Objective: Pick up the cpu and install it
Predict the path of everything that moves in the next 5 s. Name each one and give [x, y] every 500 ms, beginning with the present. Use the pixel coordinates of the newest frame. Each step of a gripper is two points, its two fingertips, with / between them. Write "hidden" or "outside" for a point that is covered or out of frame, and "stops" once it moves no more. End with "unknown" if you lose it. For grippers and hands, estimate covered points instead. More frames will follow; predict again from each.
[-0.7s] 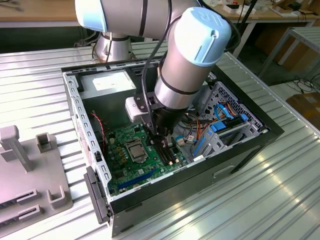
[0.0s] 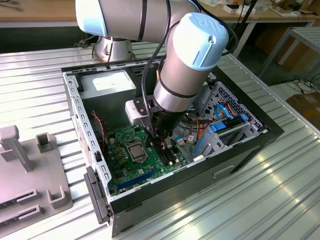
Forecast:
gripper: [150, 146]/[150, 146] [150, 148]/[150, 148] [151, 148]/[151, 148] [151, 149]/[151, 149] [151, 149]/[152, 149] [151, 150]/[151, 150] [151, 151]/[151, 151] stops

